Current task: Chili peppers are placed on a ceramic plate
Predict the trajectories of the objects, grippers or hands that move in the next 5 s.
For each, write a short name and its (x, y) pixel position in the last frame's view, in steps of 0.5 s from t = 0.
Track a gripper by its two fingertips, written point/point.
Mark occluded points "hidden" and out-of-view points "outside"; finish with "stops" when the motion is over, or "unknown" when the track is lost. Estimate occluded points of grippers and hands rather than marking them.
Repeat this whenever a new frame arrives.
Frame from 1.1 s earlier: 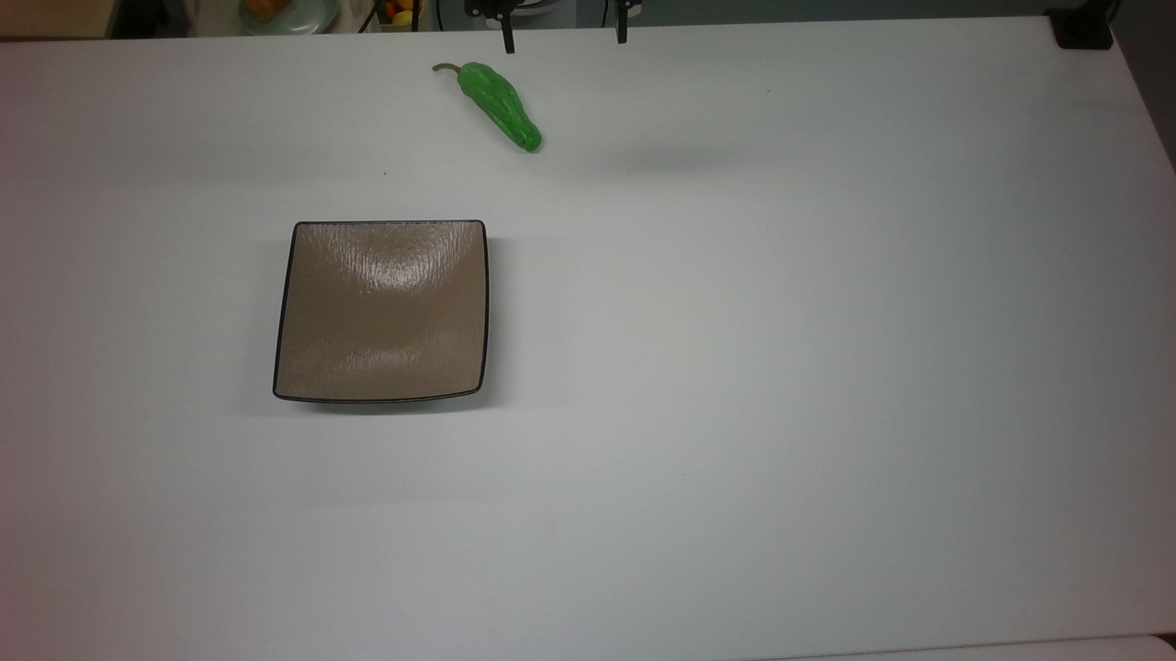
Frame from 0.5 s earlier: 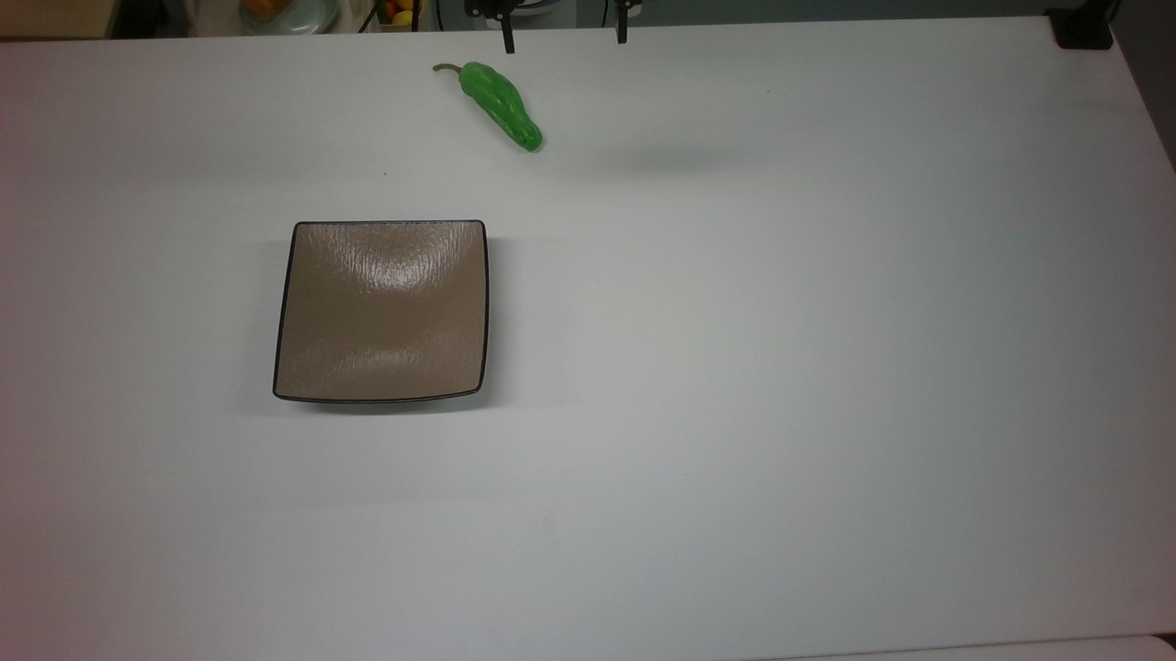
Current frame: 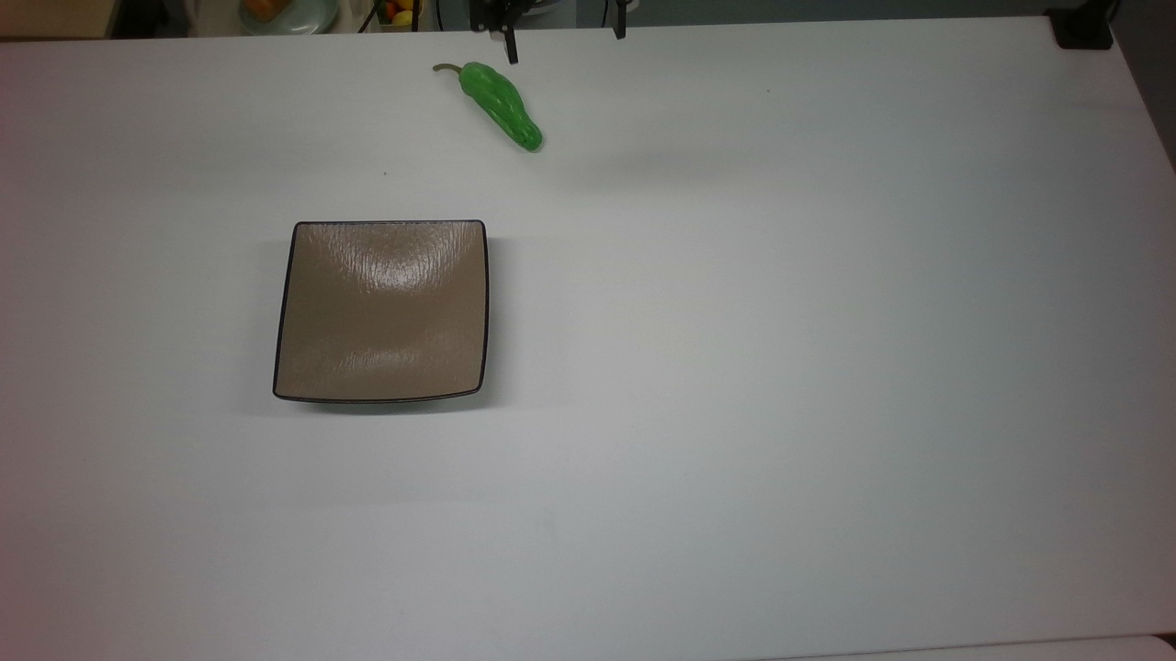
gripper: (513, 54)/(609, 32) (492, 66)/(568, 16) (483, 44)/outside (479, 37)/outside (471, 64)/(533, 20) (472, 92)/(531, 52) (466, 122)/(523, 87) (469, 132)/(524, 98) (487, 128)/(514, 111) (489, 128)/(511, 114) (468, 113)/(494, 100)

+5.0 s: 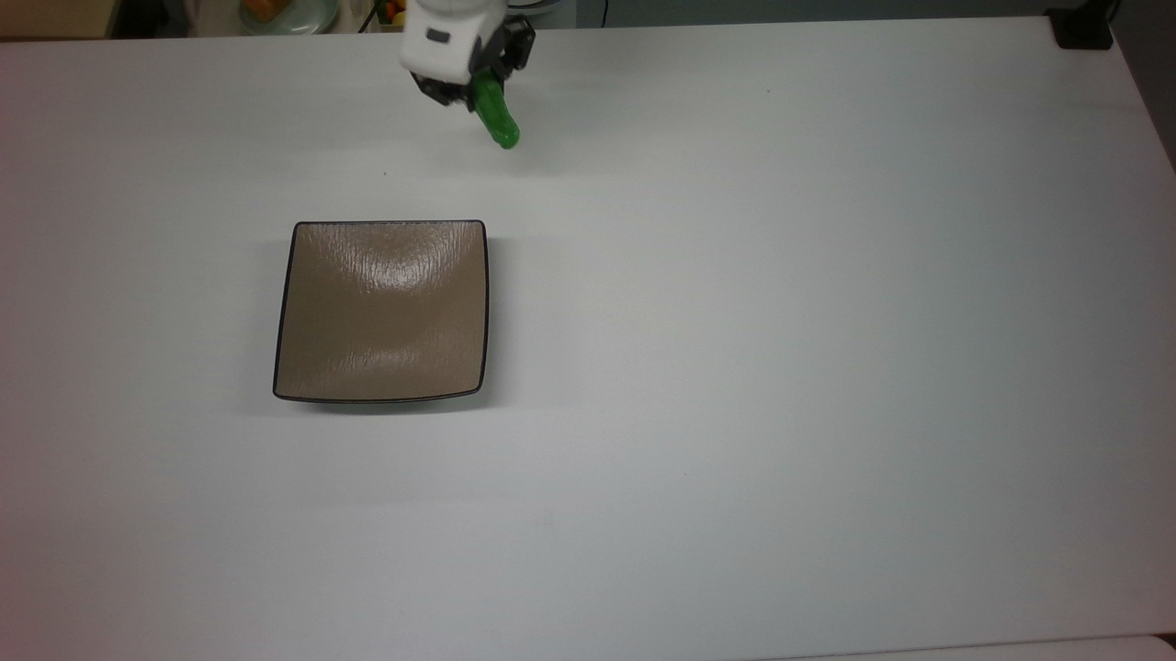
green chili pepper: (487, 94) (441, 62) (403, 122) (373, 213) (359, 280) (363, 307) (367, 316) (372, 318) (380, 314) stops
gripper: (470, 115)/(496, 102) (425, 69)/(457, 58) (387, 128)/(422, 121) (360, 217)/(395, 213) (348, 283)/(382, 281) (353, 318)/(386, 318) (359, 324)/(391, 324) (351, 328)/(398, 328) (332, 320)/(416, 321) (335, 148)/(431, 155) outside

